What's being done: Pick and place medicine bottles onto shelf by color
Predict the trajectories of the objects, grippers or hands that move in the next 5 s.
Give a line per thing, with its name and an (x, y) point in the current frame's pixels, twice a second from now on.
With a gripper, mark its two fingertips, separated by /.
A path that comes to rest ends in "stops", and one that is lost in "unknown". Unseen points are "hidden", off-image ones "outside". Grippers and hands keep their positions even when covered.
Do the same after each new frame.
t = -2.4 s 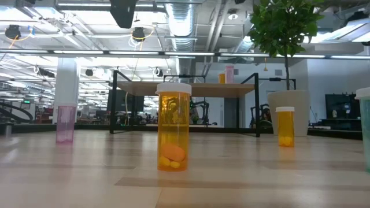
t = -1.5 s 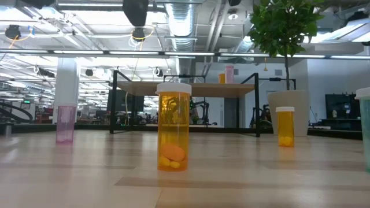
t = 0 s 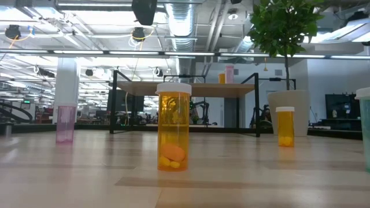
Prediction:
teal pill bottle: hidden hidden hidden (188, 3) (195, 38) (200, 47) (206, 54) (208, 56) (203, 63) (201, 72) (201, 77)
robot's left gripper: outside outside outside outside outside (145, 5)/outside (153, 18)/(156, 3) stops
robot's right gripper: outside outside outside outside (193, 27)/(198, 31) (199, 36)/(204, 40) (204, 44)/(209, 47) (206, 47)/(211, 51) (203, 51)/(209, 54) (195, 63)/(201, 64) (198, 70)/(204, 71)

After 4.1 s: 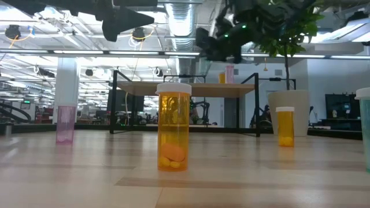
teal pill bottle: (202, 64) (201, 74) (202, 78) stops
robot's left gripper: (154, 19)/(156, 4) (154, 20)/(156, 5) (154, 20)/(156, 4) (154, 20)/(156, 5) (154, 20)/(156, 5) (154, 20)/(156, 5) (154, 20)/(156, 4) (152, 21)/(153, 5) (148, 19)/(146, 0) stops
robot's right gripper: (200, 55)/(206, 58) (196, 64)/(202, 66) (198, 70)/(204, 72) (198, 71)/(204, 73) (197, 71)/(204, 73) (197, 71)/(205, 73) (201, 56)/(209, 59) (208, 20)/(214, 25) outside/(241, 7) (292, 59)/(290, 64) (293, 82)/(291, 87)

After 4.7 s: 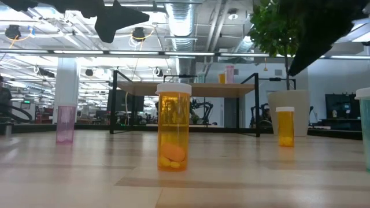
orange pill bottle: (286, 127) (286, 127) (286, 127) (286, 127) (286, 127) (286, 127) (285, 126) (285, 126) (285, 126) (280, 119) (257, 89)
robot's right gripper: (292, 71)/(291, 75) (292, 91)/(290, 94) (276, 97)/(277, 101) (279, 105)/(280, 109) (284, 112)/(284, 116) (285, 120)/(285, 122) (284, 119)/(284, 122) (281, 111)/(281, 113) (282, 111)/(282, 113) (284, 112)/(284, 113) (257, 76)/(258, 81)

